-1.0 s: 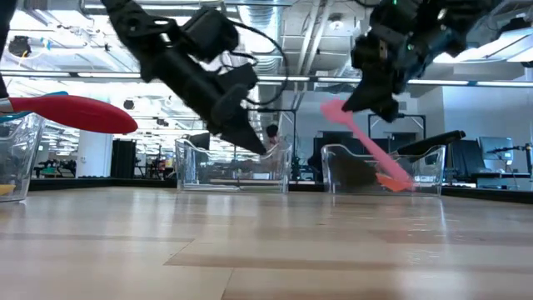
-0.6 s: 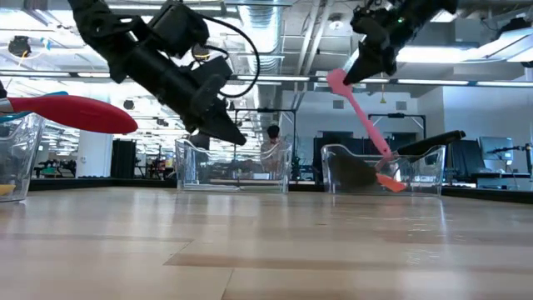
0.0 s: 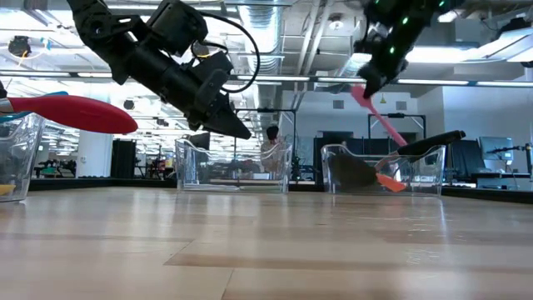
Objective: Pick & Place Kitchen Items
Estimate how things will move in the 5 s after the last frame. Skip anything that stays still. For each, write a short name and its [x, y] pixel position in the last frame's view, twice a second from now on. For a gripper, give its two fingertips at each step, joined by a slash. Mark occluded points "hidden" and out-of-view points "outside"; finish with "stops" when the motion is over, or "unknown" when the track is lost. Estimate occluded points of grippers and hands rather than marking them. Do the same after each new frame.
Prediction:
pink silicone spatula: [386, 125] [384, 144] [382, 164] [382, 174] stops
robot's left gripper: [250, 135]/[250, 135] [251, 134]/[251, 134] [251, 133]/[251, 133] [225, 69]/[225, 69] [174, 45]/[174, 45] [151, 21]/[151, 20] [130, 14]/[130, 14] [141, 59]/[141, 59] [146, 77]/[146, 77] [148, 95]/[148, 94] [149, 101]/[149, 101]
robot's right gripper: [364, 94]/[364, 94] [361, 139]/[361, 139] [351, 113]/[354, 108] [369, 50]/[369, 51] [401, 8]/[401, 8] outside [448, 13]/[448, 13] [421, 57]/[421, 57] [412, 78]/[412, 78] stops

